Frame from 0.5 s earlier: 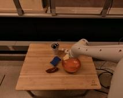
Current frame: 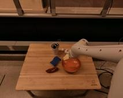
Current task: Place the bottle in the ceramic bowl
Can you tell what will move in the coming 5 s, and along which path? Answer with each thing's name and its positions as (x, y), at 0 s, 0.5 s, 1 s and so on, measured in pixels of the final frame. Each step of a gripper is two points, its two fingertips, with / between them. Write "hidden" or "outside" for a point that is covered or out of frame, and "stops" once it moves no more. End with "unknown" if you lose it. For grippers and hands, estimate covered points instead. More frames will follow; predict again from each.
robot's right gripper: (64, 59)/(76, 56) (64, 59)/(76, 56) (64, 59)/(76, 56) (64, 59)/(76, 56) (61, 59)/(70, 53) (66, 57)/(71, 47) (76, 50)/(79, 39) (70, 52)/(73, 43) (64, 53)/(67, 45) (64, 55)/(67, 48) (65, 55)/(66, 52)

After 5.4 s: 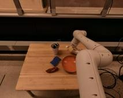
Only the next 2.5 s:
clear plastic bottle with white label: (75, 51) (79, 47) (76, 52) (79, 62) (78, 63) (78, 63)
robot's right gripper: (70, 50)/(70, 50) (74, 46)/(74, 45) (71, 51)/(71, 50) (74, 60)/(75, 59) (73, 61)/(75, 60) (70, 63)/(77, 58)

